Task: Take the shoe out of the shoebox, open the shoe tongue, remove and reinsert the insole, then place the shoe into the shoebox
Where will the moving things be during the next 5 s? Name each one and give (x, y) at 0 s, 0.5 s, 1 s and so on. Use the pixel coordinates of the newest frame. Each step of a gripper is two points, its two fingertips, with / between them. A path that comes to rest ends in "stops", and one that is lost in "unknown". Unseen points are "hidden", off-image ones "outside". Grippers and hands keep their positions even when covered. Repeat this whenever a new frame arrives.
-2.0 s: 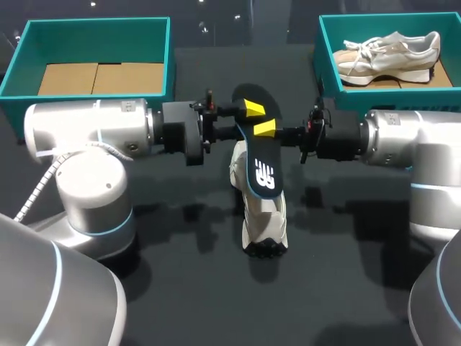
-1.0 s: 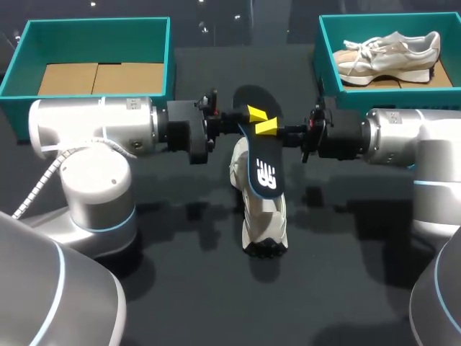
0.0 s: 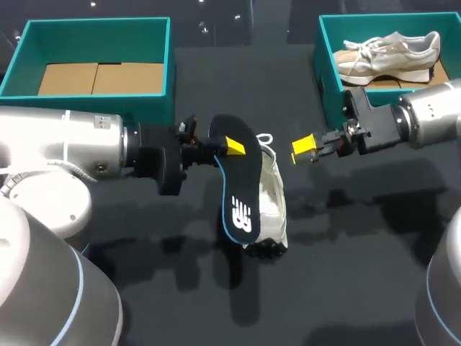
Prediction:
black insole with blue edge: (238, 180) (242, 186) (245, 188) (250, 196) (253, 195) (260, 200) (266, 201) (269, 201) (269, 201) (275, 202) (271, 203)
robot's left gripper: (244, 153)/(243, 155) (247, 161)/(246, 164) (250, 169)/(250, 172) (255, 185)/(254, 188) (259, 190)/(259, 192) (267, 195)/(266, 197) (276, 199)/(275, 202) (278, 197)/(277, 200) (277, 199)/(276, 202) (282, 201)/(282, 203) (281, 202)/(281, 204)
robot's right gripper: (292, 149)/(291, 158) (299, 162)/(298, 160) (307, 189)/(305, 174) (310, 215)/(302, 188) (307, 210)/(300, 180) (306, 223)/(298, 189) (299, 227)/(293, 193) (293, 229)/(290, 195) (289, 228)/(286, 193) stops

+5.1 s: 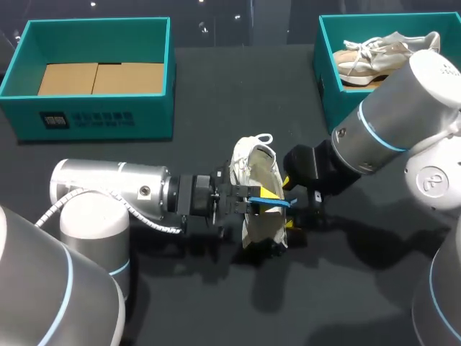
black insole with blue edge: (270, 203) (267, 201) (265, 199) (267, 196) (265, 199) (268, 197) (266, 192) (264, 193) (265, 190) stops
robot's left gripper: (279, 202)/(279, 205) (274, 200)/(274, 203) (272, 200)/(272, 202) (271, 195)/(271, 198) (275, 186)/(276, 202) (276, 198)/(276, 200) (273, 194)/(272, 197) (276, 187)/(276, 202) (273, 199)/(273, 201) (271, 198)/(271, 201) (271, 194)/(270, 209)

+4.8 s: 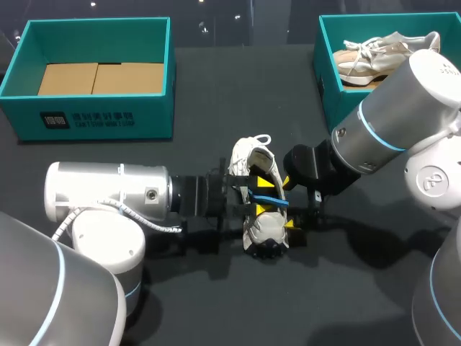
robot's left gripper: (272, 190)/(272, 204) (269, 205)/(269, 207) (269, 198)/(269, 201) (272, 201)/(272, 204) (273, 199)/(273, 202) (268, 192)/(265, 208) (256, 193)/(250, 210) (230, 189)/(221, 203) (203, 189)/(202, 189) (218, 170)/(218, 170) (237, 176)/(237, 176)
robot's right gripper: (288, 227)/(285, 193) (288, 227)/(285, 193) (288, 227)/(285, 193) (288, 227)/(285, 193) (288, 227)/(285, 193) (288, 227)/(285, 193) (313, 217)/(312, 185) (341, 211)/(338, 178) (342, 211)/(339, 178) (376, 202)/(375, 171) (379, 204)/(378, 172)

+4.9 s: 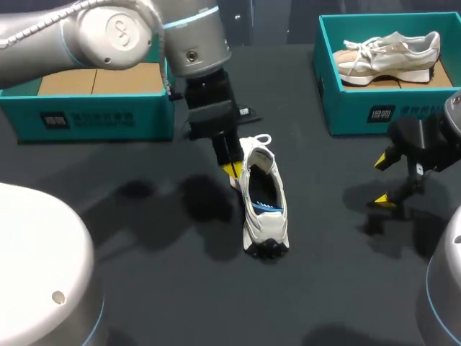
robot's left gripper: (236, 178)/(236, 178) (243, 183)/(243, 183) (249, 198)/(249, 198) (255, 212)/(254, 212) (263, 211)/(263, 211) (265, 224)/(265, 224) (254, 218)/(254, 218) (262, 225)/(262, 225) (268, 225)/(268, 225) (268, 222)/(268, 222) (265, 194)/(265, 194)

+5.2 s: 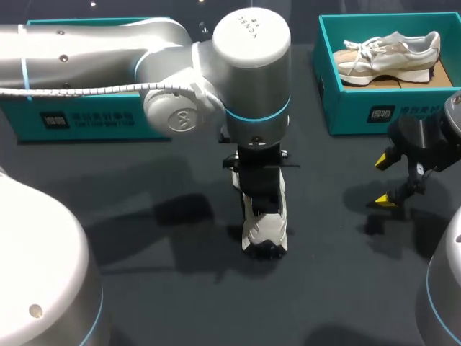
robot's left gripper: (265, 191)/(262, 191) (273, 191)/(256, 193) (283, 187)/(243, 191) (281, 174)/(242, 178) (268, 150)/(246, 153) (268, 161)/(251, 164) (271, 183)/(258, 185) (270, 191)/(256, 193) (271, 177)/(237, 186) (279, 174)/(239, 189) (275, 176)/(249, 203)

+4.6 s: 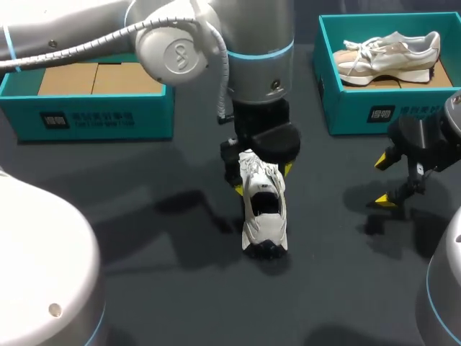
white sneaker with black sole: (261, 197) (261, 197) (261, 197) (261, 197) (261, 197) (261, 197) (261, 197) (260, 196) (255, 178) (244, 147) (224, 112)
robot's left gripper: (279, 175)/(242, 192) (275, 178)/(253, 207) (269, 183)/(268, 218) (266, 200)/(280, 235) (267, 211)/(274, 247) (271, 223)/(274, 258) (270, 231)/(272, 261) (267, 239)/(268, 253) (267, 241)/(267, 247) (248, 190)/(248, 196) (237, 175)/(236, 181)

